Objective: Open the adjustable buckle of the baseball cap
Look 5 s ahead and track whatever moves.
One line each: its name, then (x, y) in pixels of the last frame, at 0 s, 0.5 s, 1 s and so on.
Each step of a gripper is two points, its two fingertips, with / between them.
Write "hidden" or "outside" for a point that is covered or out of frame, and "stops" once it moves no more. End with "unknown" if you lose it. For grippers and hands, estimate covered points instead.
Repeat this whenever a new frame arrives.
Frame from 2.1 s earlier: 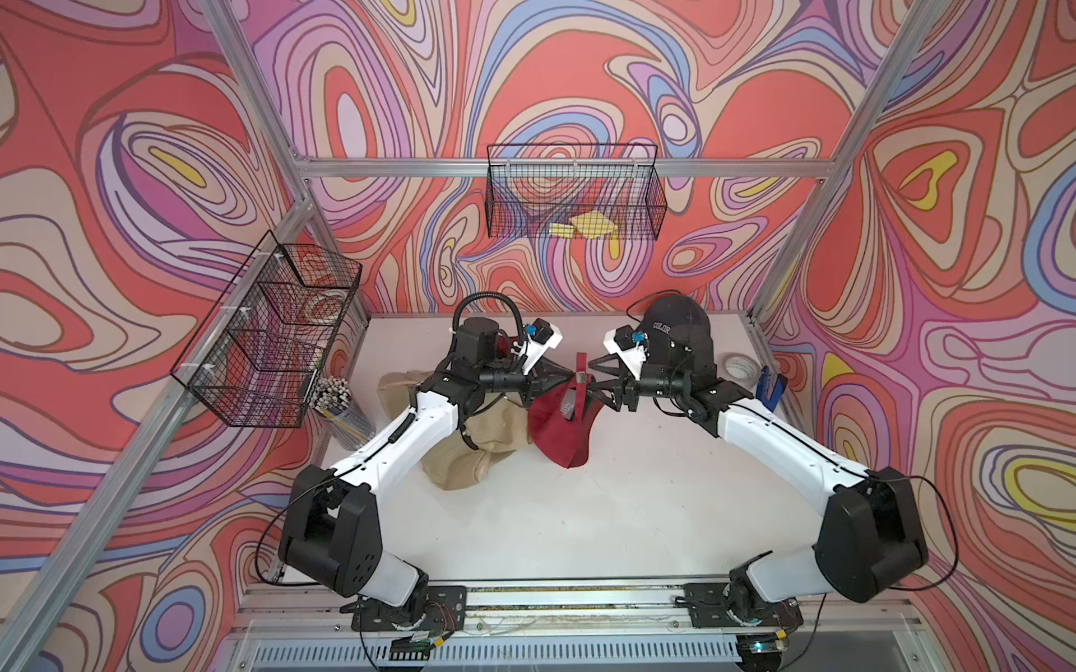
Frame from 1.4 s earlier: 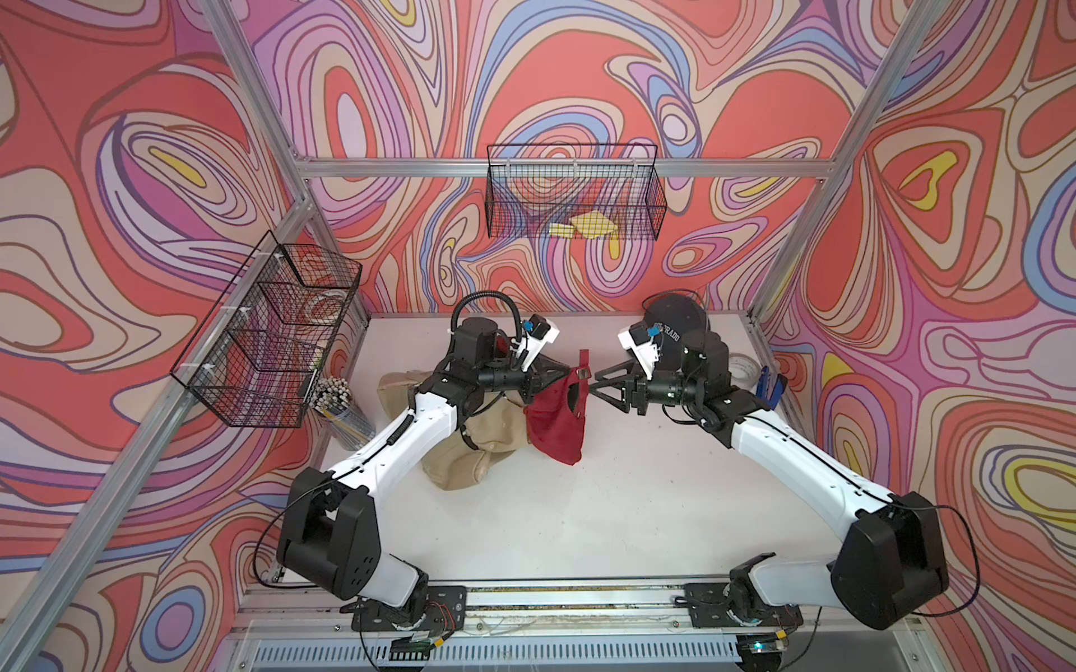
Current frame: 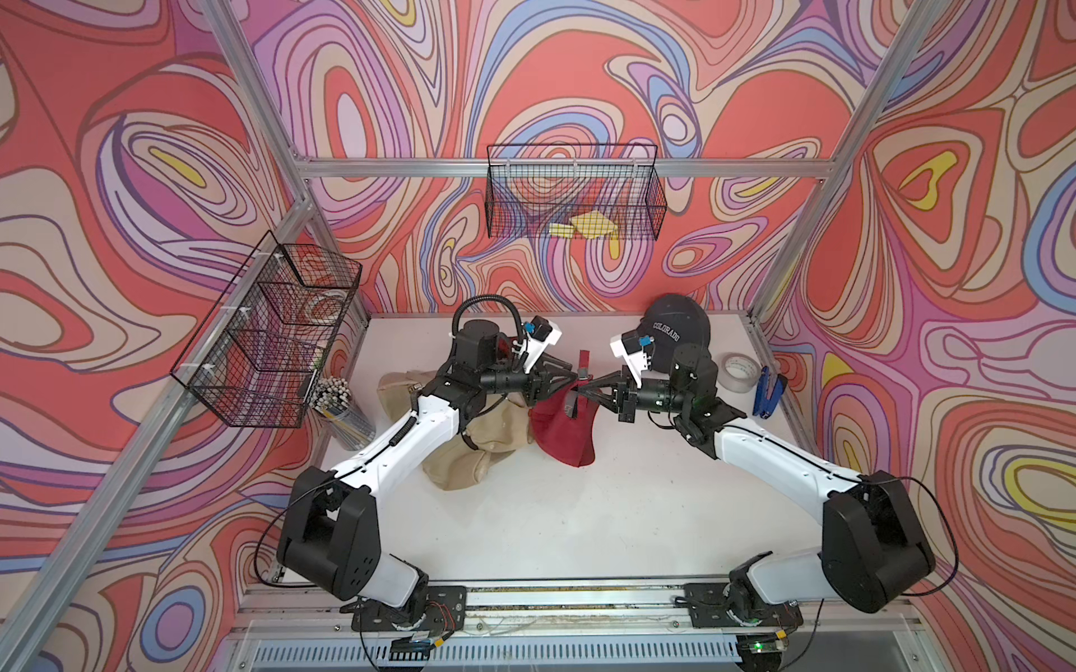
dark red baseball cap: (563, 423) (572, 433) (571, 439) (569, 441) (567, 444) (565, 449) (569, 451) (569, 447) (565, 439) stops
robot's left gripper: (572, 369)/(577, 377) (563, 373)/(570, 396) (569, 381)/(574, 410) (570, 390)/(574, 418) (569, 399)/(572, 415) (564, 395)/(567, 420) (559, 387)/(563, 414) (569, 396)/(572, 423) (571, 398)/(573, 406) (573, 390)/(574, 392) (572, 385)/(572, 385)
robot's right gripper: (579, 389)/(579, 388) (579, 402)/(579, 401) (577, 410)/(577, 409) (575, 415)/(574, 415) (572, 413)/(572, 413) (571, 421)/(571, 420) (570, 424)/(570, 424) (570, 423)/(570, 422) (569, 417)/(569, 417) (573, 410)/(573, 409) (577, 407)/(581, 398)

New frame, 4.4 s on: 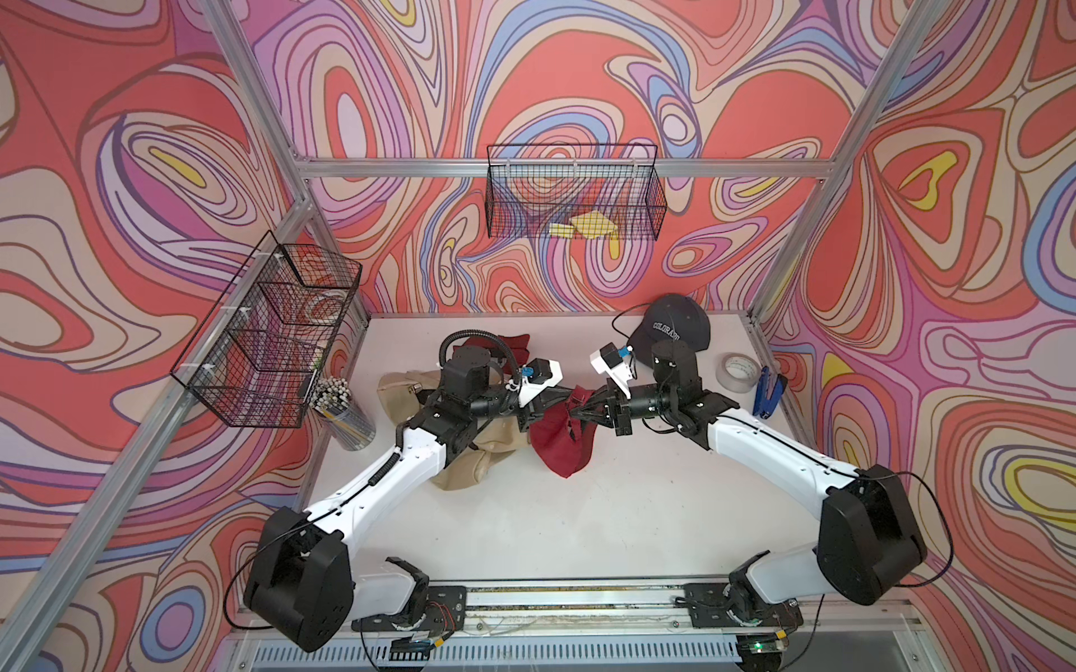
dark red baseball cap: (562, 433) (563, 432) (564, 431) (566, 428) (565, 430) (565, 432) (572, 433) (588, 436) (587, 440) (582, 441) (578, 440)
robot's left gripper: (573, 393)/(573, 394) (572, 385)/(572, 386) (571, 385)/(571, 386) (568, 383)/(568, 384) (565, 387)/(566, 387) (566, 389)/(567, 389) (564, 380)/(567, 386) (562, 373)/(573, 402) (564, 386)/(571, 421) stops
robot's right gripper: (570, 412)/(570, 412) (576, 403)/(576, 403) (596, 388)/(606, 376) (600, 381)/(611, 374) (590, 383)/(596, 372) (582, 382)/(585, 373) (581, 380)/(581, 380) (577, 376)/(577, 376) stops

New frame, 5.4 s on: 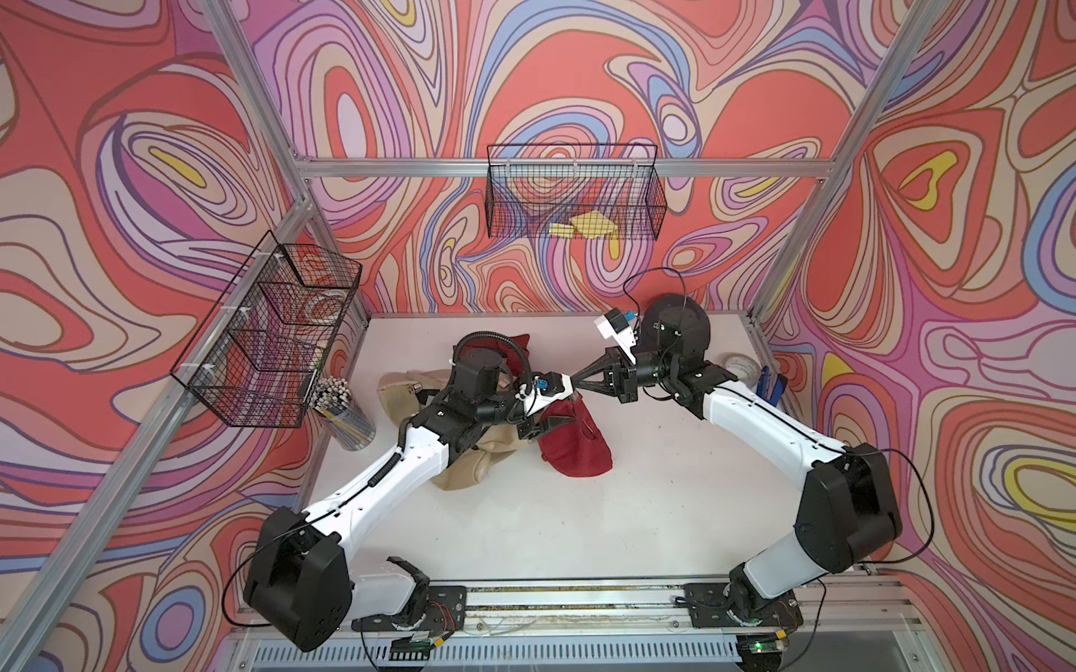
dark red baseball cap: (575, 438) (572, 443) (573, 433) (573, 423) (577, 419) (578, 416) (576, 417) (574, 407) (572, 391) (589, 366) (596, 365)
robot's left gripper: (568, 389)/(575, 419) (574, 398)/(577, 414) (574, 396)/(575, 397) (571, 384)/(571, 385) (575, 380)/(575, 381) (575, 377)/(576, 378) (574, 374)/(575, 375) (574, 364)/(575, 364) (571, 346)/(572, 346) (584, 325)/(585, 325) (595, 324)/(596, 325)
robot's right gripper: (572, 382)/(572, 382) (572, 380)/(572, 380) (571, 381)/(570, 371) (592, 387)/(595, 378) (584, 388)/(588, 379) (582, 383)/(582, 383) (585, 390)/(585, 389) (586, 391)/(587, 391) (584, 398)/(588, 394) (601, 389)/(626, 383) (633, 385)/(658, 387)

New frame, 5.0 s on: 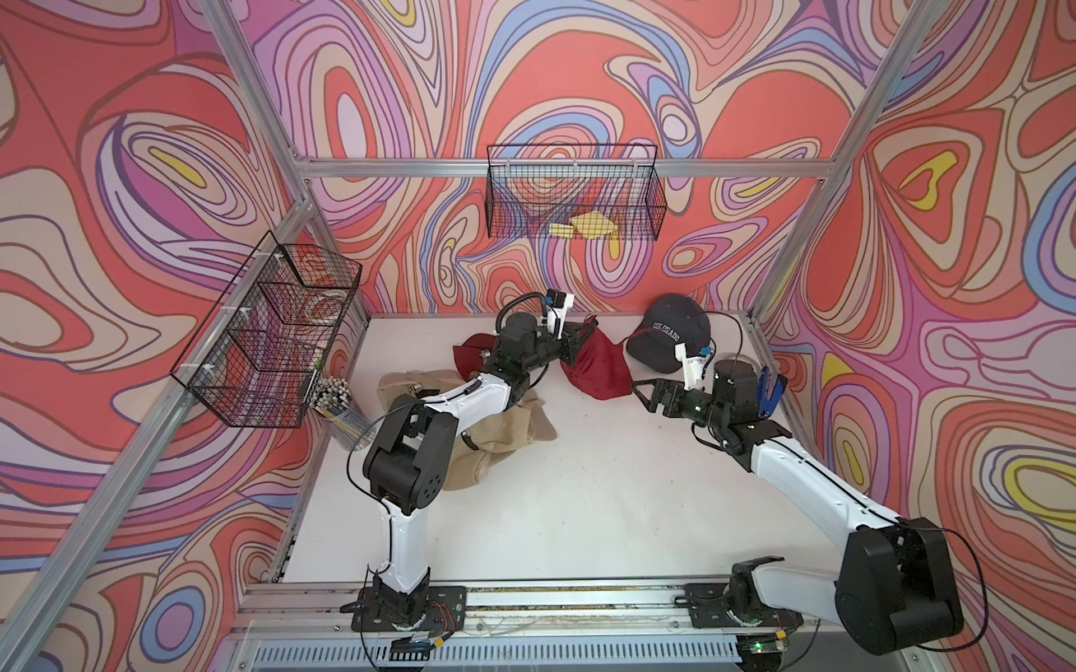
dark red baseball cap: (597, 365) (589, 383) stops
dark grey baseball cap: (669, 333) (669, 333) (669, 333) (669, 333) (669, 333) (654, 331) (649, 329) (649, 329) (648, 328) (635, 327) (629, 326)
robot's left gripper: (594, 325)/(595, 326) (565, 328)/(583, 333) (553, 339)/(574, 349) (567, 365)/(585, 379) (569, 374)/(585, 390) (570, 378)/(585, 395) (576, 373)/(589, 386) (578, 383)/(592, 396) stops
robot's right gripper: (633, 384)/(657, 387) (632, 372)/(653, 379) (674, 364)/(692, 383) (689, 325)/(715, 343) (683, 315)/(712, 325) (677, 329)/(685, 332) (682, 324)/(684, 324) (685, 307)/(710, 314) (683, 326)/(700, 337) (673, 323)/(681, 331) (662, 330)/(662, 330)

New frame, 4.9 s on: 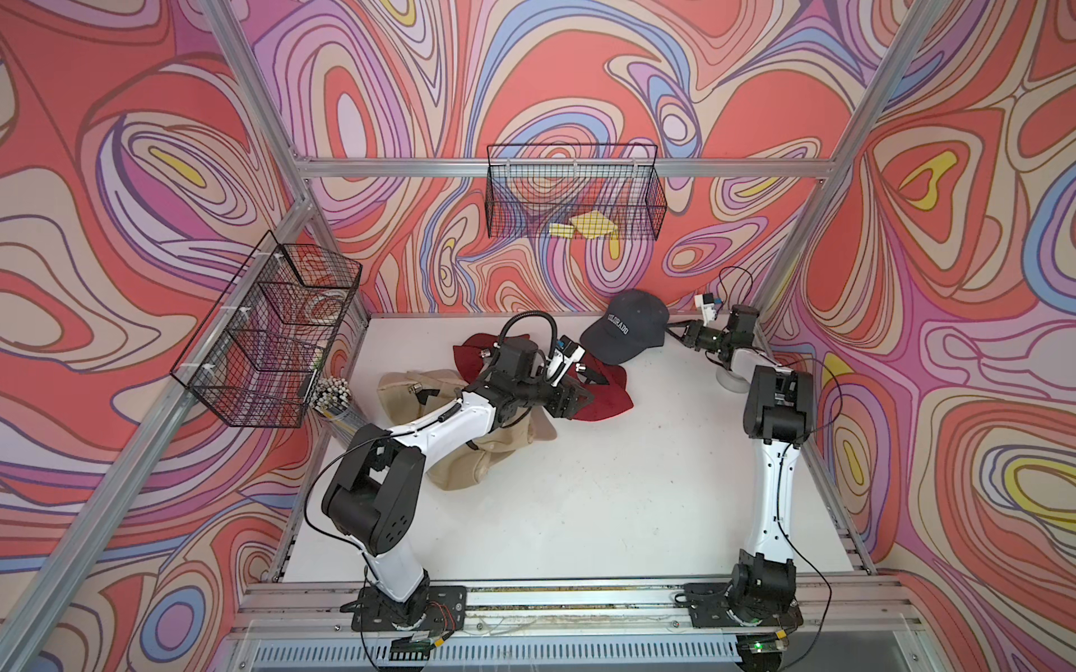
dark grey baseball cap: (625, 326) (639, 326) (640, 338) (630, 352) (625, 360) (626, 364) (626, 362) (612, 339) (615, 334) (622, 340) (630, 345)
robot's left gripper: (580, 385)/(593, 398) (576, 384)/(590, 398) (572, 387)/(588, 411) (575, 380)/(590, 409) (582, 362)/(599, 393) (585, 366)/(596, 392) (586, 371)/(587, 373) (572, 354)/(573, 355) (575, 354)/(577, 356) (582, 360)/(583, 362) (586, 363)/(588, 365)
robot's right gripper: (664, 326)/(665, 327) (661, 317)/(661, 317) (641, 321)/(641, 321) (636, 327)/(636, 327) (630, 343)/(630, 343) (620, 347)/(620, 347) (615, 347)/(626, 348) (636, 352)/(654, 354) (674, 351)/(678, 361) (678, 341)/(675, 350) (678, 340)/(674, 346)

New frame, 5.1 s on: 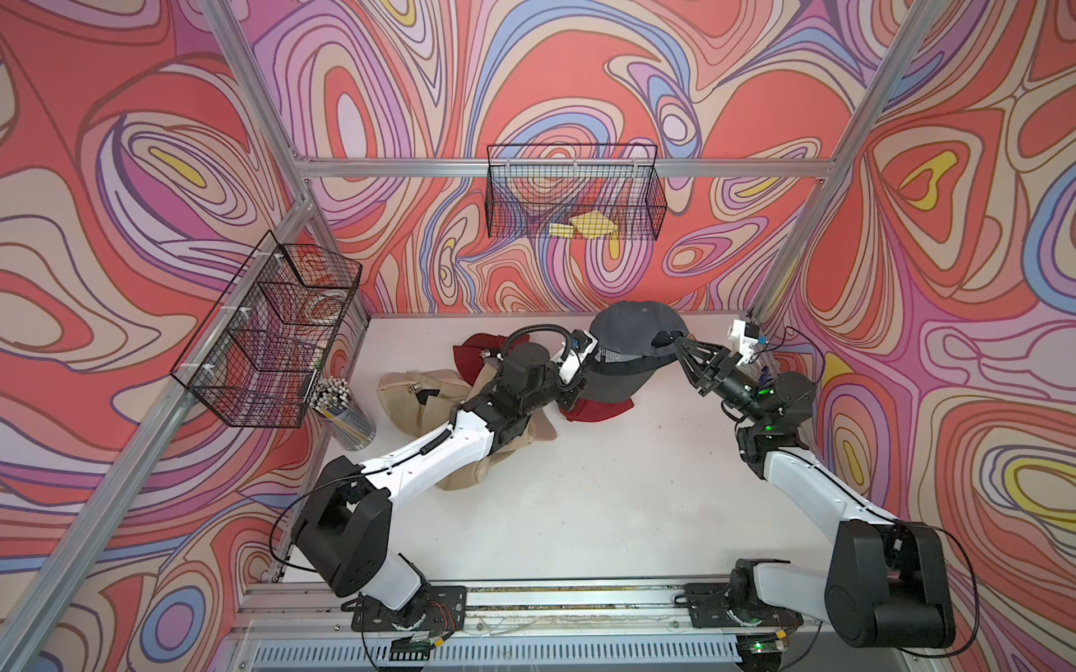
dark grey baseball cap: (632, 346) (651, 368) (648, 370) (646, 372) (628, 395) (622, 410) (626, 417) (627, 420) (626, 420) (625, 417) (635, 423)
robot's left gripper: (589, 364)/(591, 365) (584, 359)/(602, 377) (581, 361)/(603, 391) (596, 375)/(611, 408) (603, 380)/(613, 417) (601, 383)/(611, 419) (607, 384)/(615, 418) (612, 387)/(618, 419) (612, 399)/(612, 400) (607, 388)/(607, 389) (615, 398)/(615, 400)
robot's right gripper: (678, 339)/(674, 345) (671, 326)/(671, 327) (664, 326)/(665, 326) (645, 355)/(645, 354) (627, 385)/(628, 384) (623, 402)/(624, 401) (622, 412)/(623, 410) (621, 415)/(622, 414) (620, 417)/(621, 415) (633, 398)/(642, 391) (633, 377)/(641, 376)

